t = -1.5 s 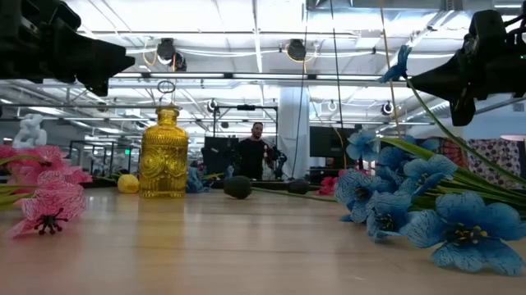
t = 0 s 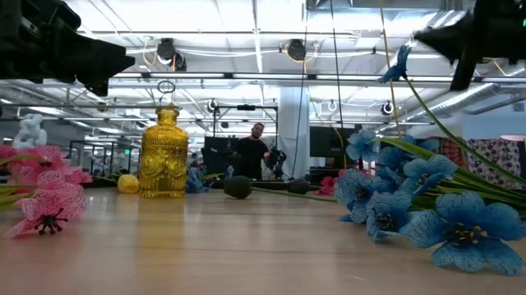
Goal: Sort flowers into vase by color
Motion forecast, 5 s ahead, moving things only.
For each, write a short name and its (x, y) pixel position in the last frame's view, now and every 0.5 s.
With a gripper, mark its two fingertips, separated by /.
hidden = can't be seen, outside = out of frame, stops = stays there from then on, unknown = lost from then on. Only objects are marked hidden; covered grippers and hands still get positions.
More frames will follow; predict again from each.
black tulip: (263, 190) (263, 190) (263, 190) (263, 190) (263, 190) (260, 134) (232, 36) (192, 18) (183, 26) (182, 34) (175, 58)
robot's right gripper: (413, 34)/(413, 34) outside (289, 72)/(290, 72) (285, 160)/(291, 161) (290, 205)/(294, 204) (280, 155)/(281, 155) outside outside outside (184, 2)/(184, 2) (165, 38)/(166, 39)

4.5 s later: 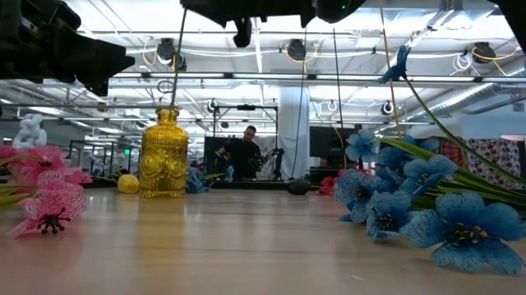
black tulip: (182, 34) (175, 58) (171, 76) (172, 85) stops
robot's left gripper: (132, 60)/(123, 51) (132, 60)/(123, 51) (132, 60)/(123, 51) (132, 60)/(123, 51) (130, 53)/(120, 40) (139, 66)/(137, 53) (116, 99)/(121, 91) (70, 86)/(77, 78) (40, 95)/(49, 88) (37, 100)/(46, 93) (38, 110)/(42, 103)
robot's right gripper: (184, 2)/(184, 2) (165, 38)/(166, 39) (169, 66)/(177, 74) (240, 65)/(247, 72) (326, 61)/(331, 70) (405, 105)/(408, 111) (397, 110)/(399, 114) (412, 130)/(413, 134) (443, 166)/(445, 169) (457, 167)/(457, 168) (490, 134)/(490, 134)

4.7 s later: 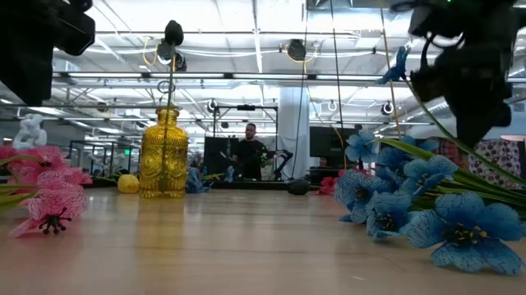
blue flower bunch: (437, 197) (437, 197) (437, 197) (437, 197) (437, 197) (437, 197) (428, 195) stops
yellow tulip: hidden hidden hidden hidden hidden hidden (452, 137) (497, 42) hidden hidden hidden
robot's right gripper: (465, 153)/(465, 153) (516, 130)/(516, 130) outside outside outside outside outside (456, 9)/(456, 9) outside outside outside

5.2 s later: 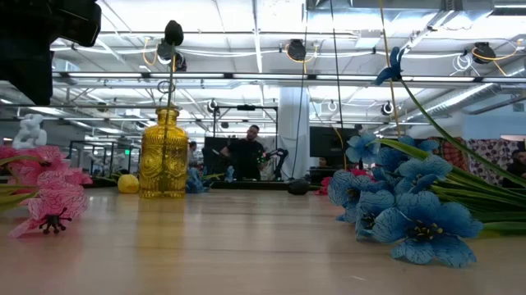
robot's left gripper: (44, 104)/(47, 97) (41, 104)/(43, 97) (39, 104)/(43, 97) (47, 108)/(55, 95) (57, 101)/(68, 83) (56, 53)/(65, 28) outside outside outside outside (79, 59)/(79, 58)
robot's right gripper: outside outside outside (519, 51)/(519, 51) (521, 85)/(521, 85) (518, 96)/(519, 96) (518, 96)/(519, 97) (517, 96)/(517, 96) (495, 84)/(495, 84) (494, 82)/(494, 82) (493, 79)/(493, 79)

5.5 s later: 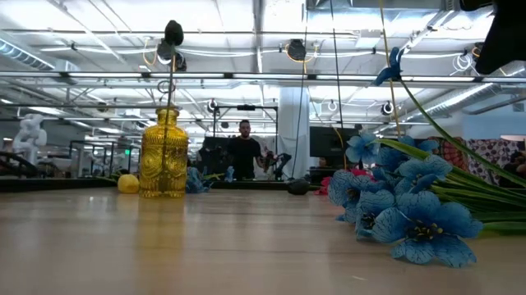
robot's left gripper: outside outside outside outside outside outside outside outside outside (305, 19)/outside (275, 18)/outside
robot's right gripper: (480, 74)/(481, 74) outside outside outside outside outside outside outside outside outside outside

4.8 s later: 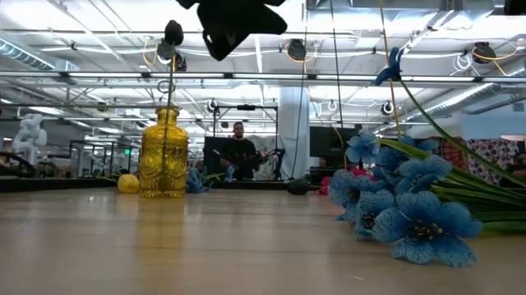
blue flower bunch: (426, 195) (426, 195) (424, 196) (422, 196) (413, 189) (373, 149) (333, 110) (274, 54) (225, 12) (191, 3) (168, 3)
robot's left gripper: (281, 25)/outside outside outside outside outside (187, 29)/(188, 1) (140, 67)/(137, 61) (121, 65)/(119, 62) (112, 58)/(109, 54) (117, 43)/(114, 39) (117, 38)/(115, 34)
robot's right gripper: outside outside outside outside outside (516, 178)/(516, 177) (399, 134)/(399, 134) (297, 76)/(297, 76) (222, 23)/(222, 23) (201, 17)/(201, 17) (167, 17)/(167, 17)

